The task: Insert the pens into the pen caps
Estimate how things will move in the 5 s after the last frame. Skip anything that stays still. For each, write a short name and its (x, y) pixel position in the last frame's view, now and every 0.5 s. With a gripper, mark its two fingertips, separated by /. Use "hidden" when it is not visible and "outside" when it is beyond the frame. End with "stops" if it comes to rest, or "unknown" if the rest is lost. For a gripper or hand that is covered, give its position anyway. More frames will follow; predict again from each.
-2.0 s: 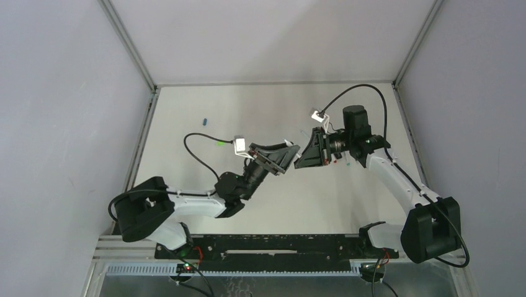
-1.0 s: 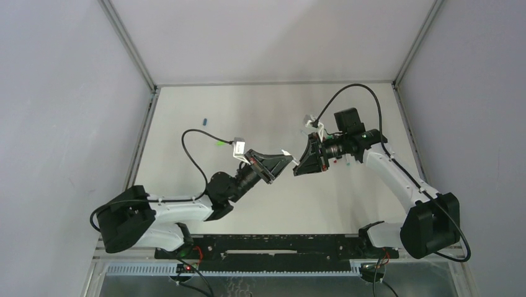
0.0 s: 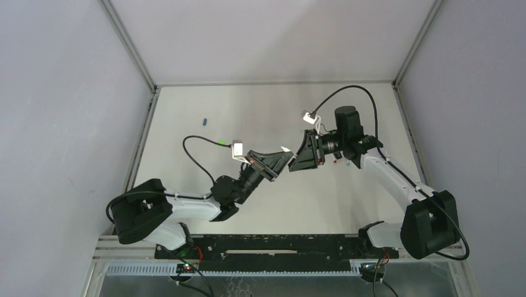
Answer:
white pen: (296, 157) (296, 157) (298, 155) (301, 153) (303, 151) (304, 150) (305, 149) (305, 149) (313, 147) stops
robot's left gripper: (290, 152)/(290, 152) (285, 150)/(288, 152) (231, 140)/(244, 138) (198, 115)/(213, 110) (200, 116)/(208, 116) (202, 121)/(208, 121) (203, 123)/(207, 123) (208, 125)/(208, 125) (250, 138)/(250, 138) (265, 187)/(266, 187) (259, 186)/(263, 192)
robot's right gripper: (289, 169)/(288, 166) (290, 168)/(289, 167) (294, 165)/(294, 164) (296, 165)/(296, 164) (298, 162)/(299, 161) (299, 161)/(299, 160) (300, 161)/(300, 160) (300, 161)/(300, 160) (305, 159)/(305, 157) (310, 157)/(310, 155) (310, 157)/(310, 156)

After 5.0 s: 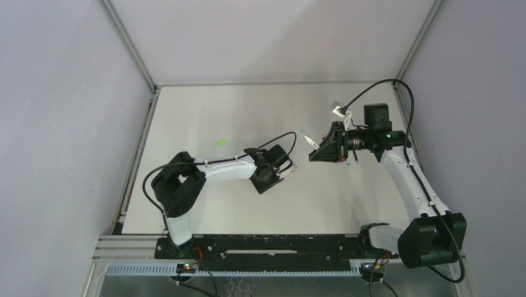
robot's left gripper: (259, 185)/(263, 191) (257, 177)/(258, 178) (260, 191)/(260, 191) (263, 192)/(263, 192) (261, 186)/(261, 186) (258, 177)/(258, 177) (239, 152)/(250, 152) (235, 161)/(248, 158) (255, 174)/(264, 169) (258, 181)/(268, 176) (260, 183)/(265, 180)

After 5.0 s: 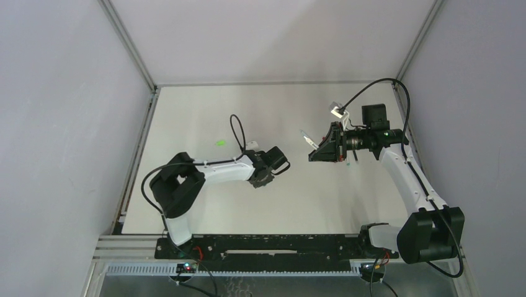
white pen: (316, 146) (316, 146) (316, 147) (316, 148) (307, 159) (288, 176) (281, 184) (275, 192) stops
blue pen cap: (263, 182) (263, 182) (263, 182) (261, 184) (255, 187) (253, 189) (254, 186) stops
robot's left gripper: (260, 182)/(265, 180) (261, 182)/(264, 181) (262, 183)/(264, 183) (261, 183)/(263, 183) (254, 186)/(256, 186) (252, 187)/(253, 186) (251, 185)/(252, 184) (253, 183)/(253, 181) stops
robot's right gripper: (309, 158)/(309, 156) (309, 158)/(309, 156) (309, 158)/(309, 156) (310, 158)/(309, 157) (302, 169)/(302, 167) (285, 187)/(286, 186) (277, 199)/(278, 197) (273, 203)/(274, 202) stops

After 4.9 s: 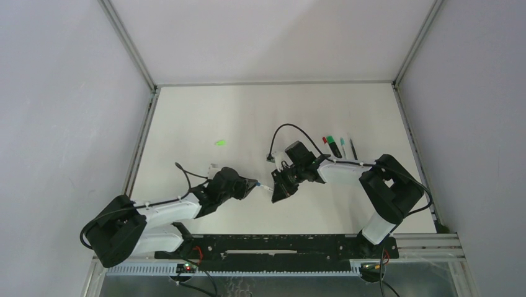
white pen: (271, 190) (271, 191) (271, 191) (272, 191) (273, 191) (272, 190) (274, 185) (277, 176) (282, 163) (288, 152) (290, 148)
blue pen cap: (257, 184) (257, 185) (257, 185) (258, 185) (259, 185) (261, 184) (263, 178) (267, 167) (272, 153) (277, 140) (279, 135)
robot's left gripper: (256, 183)/(256, 182) (256, 184)/(256, 182) (256, 183)/(256, 182) (256, 183)/(257, 182) (259, 185)/(259, 184) (259, 185)/(260, 184) (262, 180)/(262, 179) (266, 168)/(266, 167) (269, 154)/(270, 153) (275, 138)/(276, 137) (281, 141)/(283, 139)
robot's right gripper: (272, 201)/(274, 200) (272, 201)/(274, 200) (273, 202)/(274, 200) (273, 202)/(274, 201) (274, 202)/(275, 201) (274, 202)/(275, 201) (273, 197)/(275, 196) (277, 185)/(278, 184) (280, 171)/(282, 169) (284, 156)/(286, 154) (286, 152)/(288, 150)

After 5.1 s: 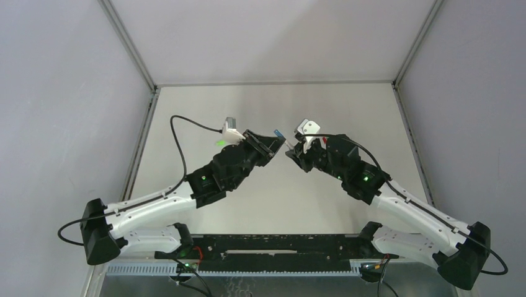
white pen: (291, 148) (293, 142) (300, 140) (299, 145) (299, 146) (300, 147) (301, 149) (300, 150) (304, 149) (308, 152) (313, 160)
blue pen cap: (279, 134) (283, 130) (290, 129) (288, 134) (289, 135) (290, 136) (291, 139) (290, 139) (293, 139) (300, 139) hidden
robot's left gripper: (281, 141)/(284, 138) (275, 149)/(284, 146) (257, 146)/(270, 158) (269, 136)/(281, 135) (281, 130)/(289, 126) (289, 128)/(290, 127) (293, 130)/(294, 130) (291, 132)/(292, 132) (293, 132)/(294, 131) (300, 137)/(302, 136) (307, 144)/(309, 144)
robot's right gripper: (286, 152)/(288, 149) (288, 147)/(290, 145) (294, 148)/(295, 146) (293, 154)/(294, 152) (293, 154)/(294, 152) (293, 155)/(294, 152) (294, 158)/(295, 156) (293, 159)/(293, 157) (296, 156)/(298, 154) (300, 160)/(301, 158) (302, 166)/(303, 164)

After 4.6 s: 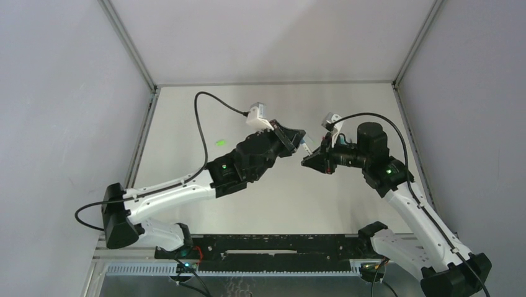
white pen: (309, 153) (314, 162) (310, 166) (314, 167) (310, 167) (308, 157) (305, 146) (303, 157) (300, 170) stops
blue pen cap: (302, 139) hidden hidden hidden hidden hidden (300, 135) (298, 146) (295, 159) stops
robot's left gripper: (305, 136)/(306, 136) (312, 147)/(314, 146) (309, 150)/(311, 150) (310, 152)/(312, 152) (308, 153)/(310, 153) (301, 152)/(304, 152) (298, 186)/(305, 188) (272, 181)/(288, 198) (273, 159)/(286, 179) (287, 159)/(295, 176) (294, 163)/(298, 173)
robot's right gripper: (300, 161)/(301, 159) (307, 169)/(309, 167) (302, 175)/(304, 173) (308, 172)/(310, 170) (304, 176)/(306, 173) (299, 175)/(299, 172) (295, 153)/(296, 150) (293, 166)/(293, 163) (290, 182)/(289, 179) stops

